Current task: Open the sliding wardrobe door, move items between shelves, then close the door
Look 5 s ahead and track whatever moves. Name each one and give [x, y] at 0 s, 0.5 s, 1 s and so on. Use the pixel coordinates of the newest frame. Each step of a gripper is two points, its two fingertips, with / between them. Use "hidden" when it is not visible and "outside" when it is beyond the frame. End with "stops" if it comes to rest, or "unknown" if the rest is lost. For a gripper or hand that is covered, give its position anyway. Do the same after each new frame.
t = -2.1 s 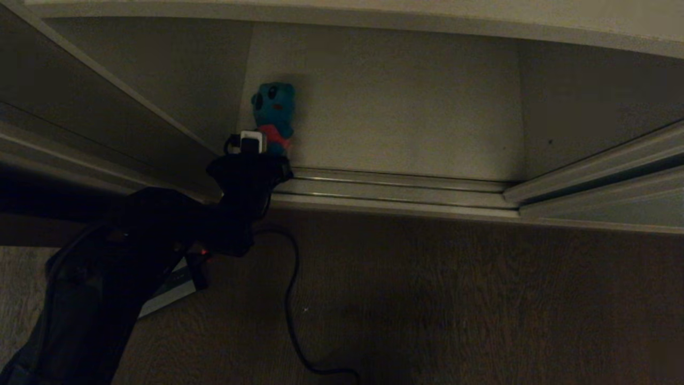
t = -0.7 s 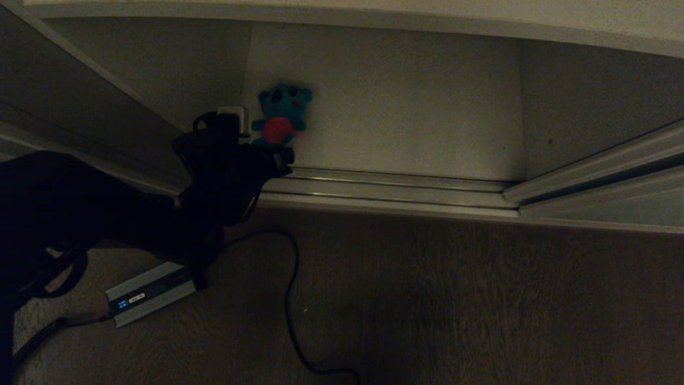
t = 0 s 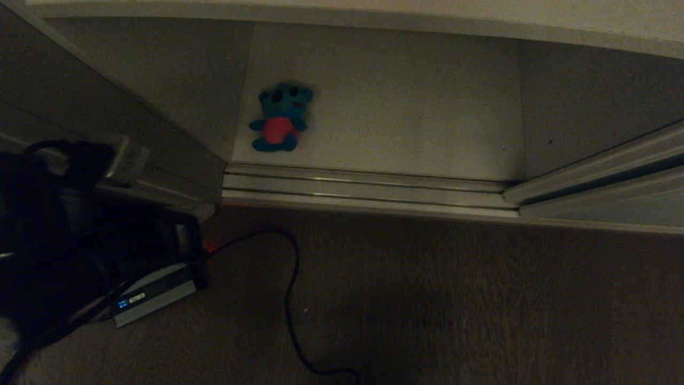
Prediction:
teal koala plush toy: [281, 118] [281, 118] [285, 129] [289, 142] [293, 156] [298, 175] [303, 195] [305, 207] stops
pink panther plush toy: hidden hidden hidden hidden [362, 6] [360, 37] [359, 69] [358, 89] stops
black robot gripper: [214, 207]/[160, 200] outside outside outside outside outside outside outside outside outside [166, 92]/[150, 103]

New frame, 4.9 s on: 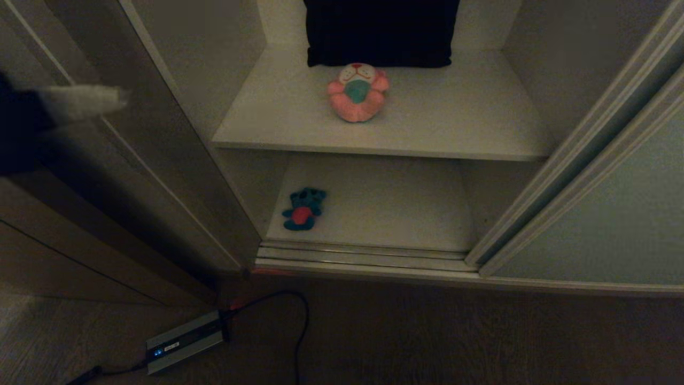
teal koala plush toy: [305, 209] [305, 209] [305, 209] [305, 209] [303, 221] [302, 230] stops
pink panther plush toy: [358, 92] [358, 92] [358, 92] [358, 92] [360, 105] [361, 115] [361, 118] [357, 113] [350, 94] [282, 145] [187, 256]
black robot gripper: [127, 97]/[110, 110] [275, 77]/[259, 83] [324, 104]/[311, 101] [349, 108]/[323, 101] [363, 110]/[334, 109] [369, 108]/[338, 114] [368, 116]/[341, 120] [361, 115]/[342, 118] [349, 94]/[336, 102] [274, 146]/[262, 159] [193, 231]/[184, 245]

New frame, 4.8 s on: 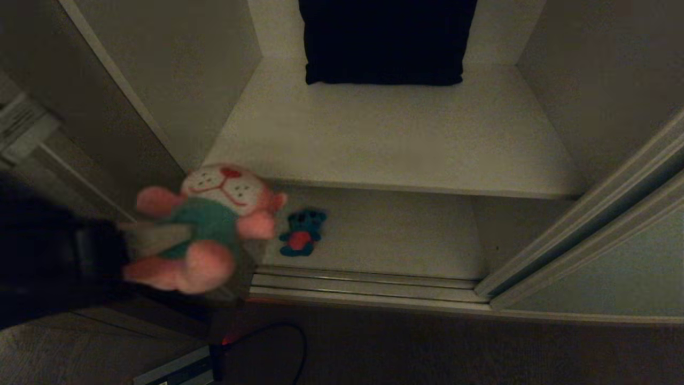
pink panther plush toy: [205, 225] [160, 303] [115, 381] [106, 376] [94, 372] [81, 368] stops

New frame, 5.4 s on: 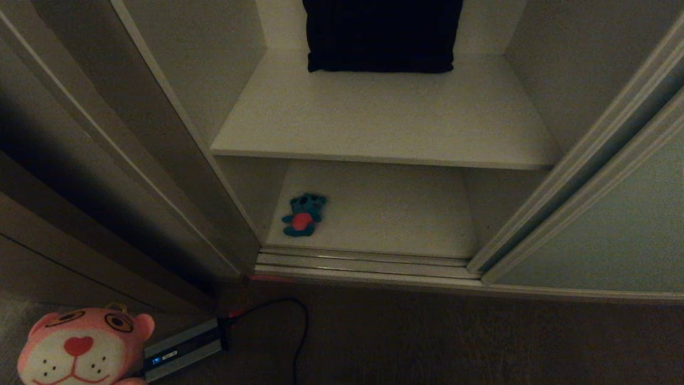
teal koala plush toy: [305, 214] [304, 206] [300, 191] [295, 171] [289, 151] [282, 129] [273, 103] [268, 90] stops
pink panther plush toy: [79, 368] [79, 368] [79, 368] [80, 368] [80, 368] [81, 368] [81, 368] [72, 362] [88, 344] [173, 309] [271, 247]
black robot gripper: outside outside outside outside outside outside outside outside outside [208, 296]/[198, 298] [257, 251]/[247, 255]

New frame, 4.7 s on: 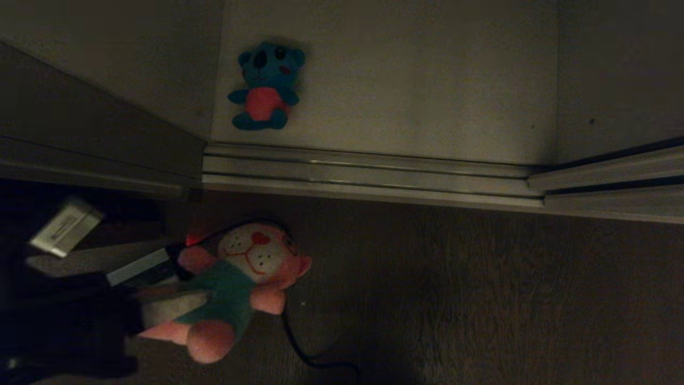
pink panther plush toy: [228, 290] [309, 209] [334, 135] [352, 108] [357, 100] [352, 91] [348, 87] [342, 84] stops
black robot gripper: [208, 296]/[198, 298] [300, 211]/[289, 216] [331, 140]/[321, 144] [351, 119]/[340, 121] [355, 118]/[342, 116] [355, 107]/[332, 108] [357, 95]/[323, 103] [352, 98]/[309, 104] [310, 174]/[260, 168] [203, 274]/[146, 250] outside

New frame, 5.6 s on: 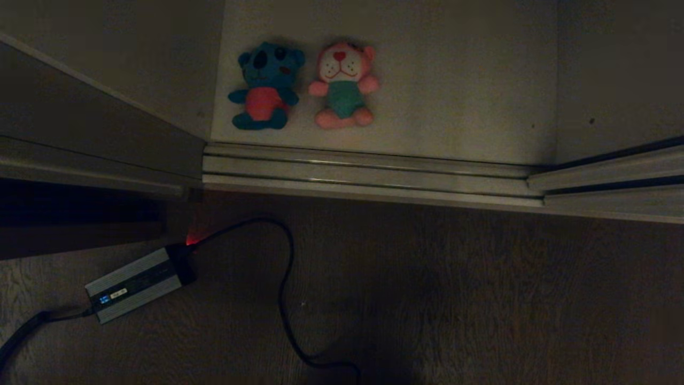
teal koala plush toy: [267, 87] [268, 88] [274, 102] [282, 127] [289, 149] [295, 169] [300, 189] [304, 208] [305, 214] stops
pink panther plush toy: [343, 84] [343, 85] [344, 101] [345, 125] [345, 148] [346, 168] [347, 188] [347, 207] [347, 213] stops

